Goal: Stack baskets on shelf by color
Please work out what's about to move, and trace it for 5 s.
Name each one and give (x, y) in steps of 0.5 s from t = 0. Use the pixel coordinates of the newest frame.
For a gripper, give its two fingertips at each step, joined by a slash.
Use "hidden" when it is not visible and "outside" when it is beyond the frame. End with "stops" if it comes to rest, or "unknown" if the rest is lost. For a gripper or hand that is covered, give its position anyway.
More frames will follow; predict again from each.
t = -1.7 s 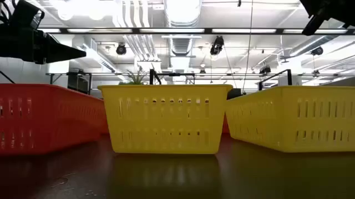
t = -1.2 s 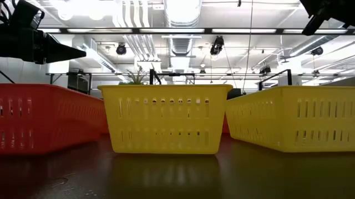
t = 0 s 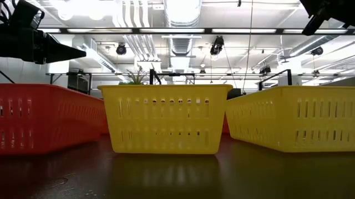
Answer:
left gripper: (86, 53)/(85, 55) (86, 53)/(85, 55) (86, 51)/(85, 54) (87, 49)/(85, 52) (82, 17)/(81, 20) outside outside outside outside outside outside
right gripper: outside outside outside outside outside outside outside outside (200, 24)/(202, 27) (196, 41)/(201, 45) (191, 58)/(200, 62)

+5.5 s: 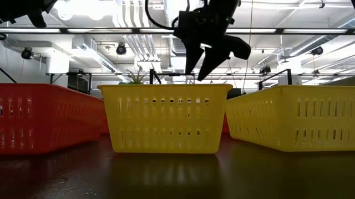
yellow plastic basket: hidden hidden hidden hidden hidden hidden (168, 102) (186, 84) (206, 78) (198, 92) (194, 95)
right gripper: (187, 75)/(199, 80) (191, 86)/(204, 91) (195, 97)/(210, 102) (197, 106)/(210, 111) (193, 112)/(201, 115) (186, 105)/(191, 108) (178, 90)/(180, 92) (182, 73)/(184, 74) (190, 67)/(192, 68) (181, 79)/(183, 81) (176, 83)/(178, 84)

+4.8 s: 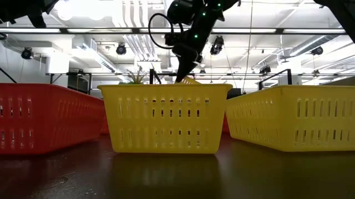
right gripper: (176, 82)/(178, 83) (176, 84)/(178, 85) (196, 86)/(199, 87) (217, 87)/(220, 88) (209, 98)/(211, 98) (222, 91)/(225, 92) (208, 100)/(211, 101) (202, 98)/(205, 99) (202, 97)/(205, 98) (200, 95)/(203, 95) (180, 87)/(182, 88)

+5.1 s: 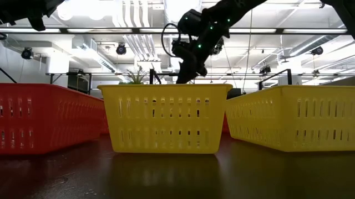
right gripper: (175, 85)/(177, 86) (189, 96)/(192, 97) (191, 96)/(194, 98) (181, 84)/(184, 85) (183, 91)/(186, 92) (184, 96)/(186, 98) (179, 92)/(181, 93) (173, 66)/(175, 67) (204, 55)/(207, 58) (208, 57)/(211, 60) (218, 62)/(220, 65)

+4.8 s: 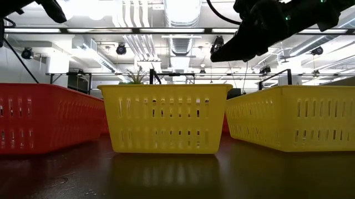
red plastic basket: (245, 116) (245, 116) (245, 116) (245, 116) (245, 109) (237, 89) (225, 90) (222, 104) (221, 105) stops
right gripper: (210, 58)/(213, 62) (229, 69)/(231, 71) (253, 83)/(261, 83) (255, 105)/(261, 106) (251, 103)/(255, 104) (236, 82)/(239, 83) (222, 84)/(225, 85) (220, 98)/(223, 99) (217, 101)/(221, 101) (215, 96)/(221, 97) (216, 97)/(221, 97)

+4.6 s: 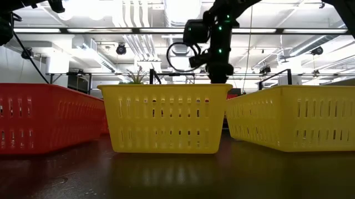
right gripper: (215, 95)/(221, 96) (216, 97)/(221, 97) (217, 99)/(221, 99) (218, 101)/(221, 101) (219, 103)/(223, 104) (221, 105)/(224, 106) (214, 81)/(216, 82) (202, 55)/(204, 56) (194, 40)/(197, 43) (181, 22)/(185, 25) (161, 21)/(167, 25)

